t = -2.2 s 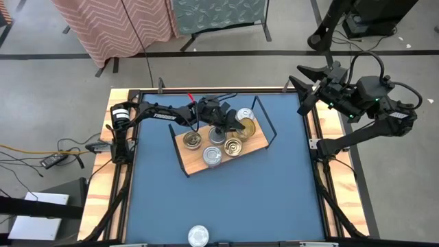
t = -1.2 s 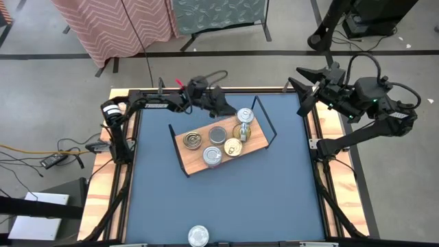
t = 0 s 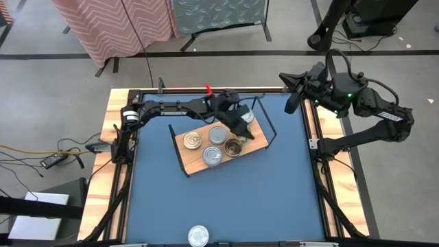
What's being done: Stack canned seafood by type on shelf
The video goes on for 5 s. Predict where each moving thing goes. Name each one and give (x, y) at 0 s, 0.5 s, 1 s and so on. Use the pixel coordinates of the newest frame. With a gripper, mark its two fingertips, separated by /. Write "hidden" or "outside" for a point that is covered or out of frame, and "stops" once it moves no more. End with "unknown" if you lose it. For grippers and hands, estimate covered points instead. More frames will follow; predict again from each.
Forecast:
robot's left gripper: (255, 138)/(255, 138) (249, 132)/(249, 132) (246, 130)/(246, 130) (244, 127)/(244, 127) (241, 123)/(241, 123) (245, 116)/(245, 116) (219, 76)/(219, 77) (189, 75)/(189, 76) (191, 83)/(191, 84) (190, 85)/(190, 86) (181, 87)/(180, 88)
robot's right gripper: (279, 75)/(280, 75) (285, 74)/(285, 74) (285, 74)/(285, 74) (284, 76)/(284, 76) (283, 76)/(284, 76) (273, 110)/(273, 110) (257, 125)/(257, 123) (263, 134)/(261, 128) (243, 122)/(239, 110) (243, 125)/(239, 113) (244, 128)/(240, 116)

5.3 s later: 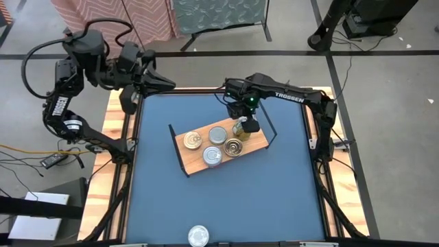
robot's left gripper: (175, 86)/(175, 87) (174, 86)/(173, 87) (174, 86)/(173, 87) (174, 86)/(173, 87) (172, 87)/(172, 89) (167, 87)/(167, 88) (167, 88)/(167, 89) stops
robot's right gripper: (244, 130)/(240, 117) (244, 131)/(241, 120) (244, 128)/(242, 123) (240, 125)/(240, 121) (244, 123)/(246, 121) (243, 129)/(246, 127) (242, 128)/(245, 125) (242, 127)/(246, 124) (243, 128)/(248, 122) (243, 120)/(249, 113) (245, 118)/(249, 111)

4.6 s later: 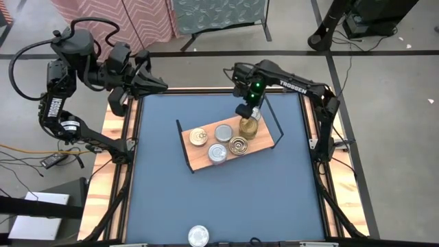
robot's left gripper: (167, 88)/(167, 89) (165, 90)/(164, 92) (136, 104)/(135, 106) (154, 142)/(153, 143) (157, 180)/(156, 180) (176, 204)/(175, 204) (187, 217)/(187, 217) (192, 235)/(192, 235) (194, 230)/(194, 230) (192, 226)/(191, 227) (193, 215)/(193, 215)
robot's right gripper: (243, 118)/(249, 110) (242, 116)/(245, 110) (222, 131)/(222, 131) (199, 155)/(199, 155) (217, 147)/(217, 147) (244, 136)/(244, 135) (278, 181)/(278, 181) (299, 192)/(299, 191) (300, 196)/(299, 195) (305, 203)/(304, 202) (305, 203)/(304, 203)

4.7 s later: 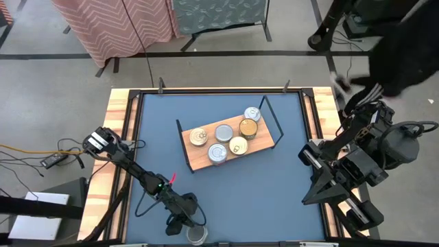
silver can with white-green label: (197, 235) (195, 223) stops
robot's left gripper: (192, 225)/(192, 225) (193, 215)/(193, 215) (190, 195)/(190, 196) (195, 198)/(193, 204) (193, 207)/(189, 216) (195, 180)/(184, 189) (168, 163)/(157, 179) (145, 178)/(134, 199) (123, 200)/(104, 217) (121, 207)/(102, 223) (121, 205)/(102, 222)
robot's right gripper: (305, 203)/(304, 202) (305, 204)/(304, 203) (304, 204)/(303, 203) (299, 207)/(298, 206) (296, 209)/(295, 208) (257, 205)/(257, 204) (221, 220)/(221, 220) (205, 227)/(205, 226) (202, 226)/(200, 222) (200, 220)/(194, 209) (209, 222)/(201, 209)

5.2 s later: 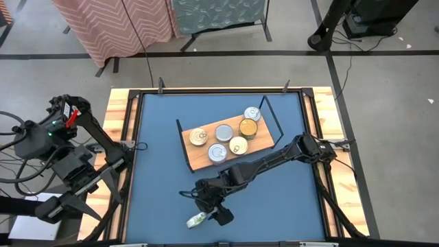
robot's left gripper: (122, 205)/(102, 222) (122, 204)/(103, 221) (122, 205)/(103, 222) (122, 206)/(102, 222) (122, 205)/(102, 222) (123, 207)/(104, 225) (123, 216)/(103, 234) (116, 220)/(95, 238) stops
robot's right gripper: (209, 222)/(200, 207) (204, 225)/(196, 210) (197, 225)/(191, 213) (196, 225)/(194, 218) (198, 193)/(196, 185) (215, 146)/(214, 139) (220, 129)/(220, 122) (225, 131)/(227, 124) (221, 126)/(223, 120) stops

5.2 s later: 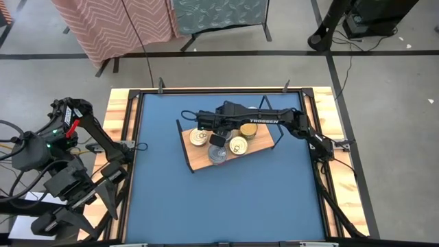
robot's right gripper: (221, 127)/(223, 120) (225, 129)/(227, 123) (221, 134)/(223, 126) (220, 140)/(222, 131) (221, 135)/(224, 126) (218, 135)/(221, 127) (223, 130)/(225, 124) (221, 125)/(223, 118) (219, 126)/(222, 120) (218, 125)/(220, 119) (217, 130)/(219, 122)

